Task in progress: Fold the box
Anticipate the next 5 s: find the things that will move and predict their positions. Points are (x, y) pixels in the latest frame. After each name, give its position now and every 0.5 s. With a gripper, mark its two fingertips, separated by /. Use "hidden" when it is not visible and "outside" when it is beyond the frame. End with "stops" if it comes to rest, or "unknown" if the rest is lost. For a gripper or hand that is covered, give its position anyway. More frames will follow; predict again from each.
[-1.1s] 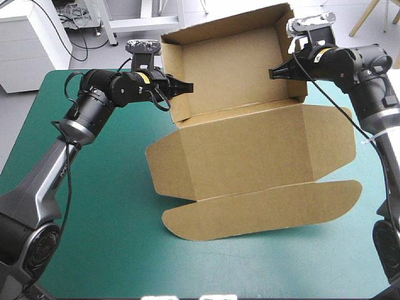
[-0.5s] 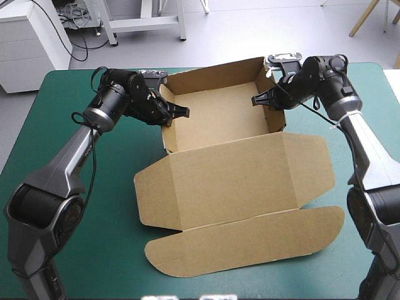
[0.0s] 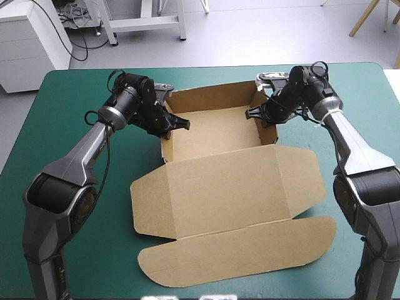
brown cardboard box: (228, 185) (226, 189) (226, 189) (226, 189) (226, 189) (226, 189) (227, 191) (259, 175) (297, 164) (323, 167) (340, 174)
left gripper: (169, 137)/(166, 136) (175, 139)/(156, 133) (169, 115)/(154, 110) (151, 98)/(141, 90) (131, 163)/(123, 150) (125, 216)/(119, 201) (125, 226)/(119, 211) stops
right gripper: (263, 126)/(267, 125) (253, 135)/(277, 132) (252, 127)/(276, 120) (258, 111)/(275, 104) (260, 108)/(276, 102) (254, 127)/(277, 121) (257, 135)/(270, 132) (293, 120)/(297, 118) (337, 110)/(344, 109) (368, 115)/(381, 116) (378, 112)/(399, 113)

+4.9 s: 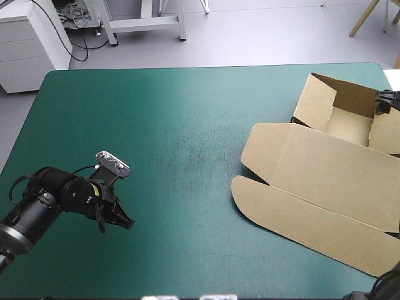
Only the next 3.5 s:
left gripper: (124, 225)/(118, 210) (126, 221)/(120, 206) (127, 222)/(120, 205) (119, 247)/(114, 223) (119, 266)/(116, 241) (117, 272)/(115, 244) (114, 275)/(113, 244) (98, 284)/(103, 239)
right gripper: (377, 114)/(399, 116) (383, 98)/(399, 98) (328, 118)/(339, 109) (296, 173)/(298, 153) (294, 226)/(296, 201) (296, 240)/(297, 210) (302, 255)/(298, 214) (315, 275)/(309, 223)

